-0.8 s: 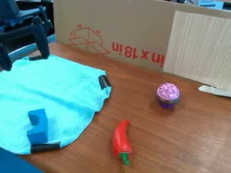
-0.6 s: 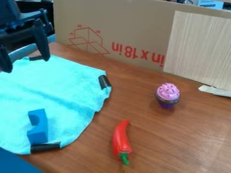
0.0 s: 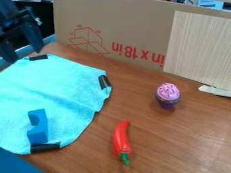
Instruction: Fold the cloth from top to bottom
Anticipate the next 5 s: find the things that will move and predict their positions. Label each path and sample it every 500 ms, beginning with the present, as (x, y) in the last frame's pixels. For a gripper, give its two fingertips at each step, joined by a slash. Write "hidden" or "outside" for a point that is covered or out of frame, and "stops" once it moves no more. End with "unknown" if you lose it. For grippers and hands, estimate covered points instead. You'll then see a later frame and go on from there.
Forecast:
black robot gripper: (14, 63)/(39, 52) (16, 56)/(36, 49) (28, 59)/(49, 50) (40, 61)/(61, 52) (42, 62)/(61, 52) (40, 62)/(58, 51) (38, 61)/(56, 52) (38, 65)/(57, 58) (40, 65)/(54, 60) (42, 64)/(51, 61) (44, 63)/(48, 62)

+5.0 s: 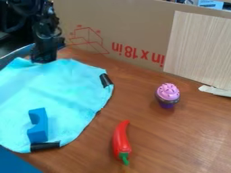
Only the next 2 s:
turquoise cloth: (46, 100) (47, 102) (48, 106) (49, 111) (50, 116)
black robot gripper: (44, 63)/(48, 62) (50, 70)/(55, 68) (48, 83)/(54, 79) (44, 93)/(52, 88) (42, 107)/(51, 101)

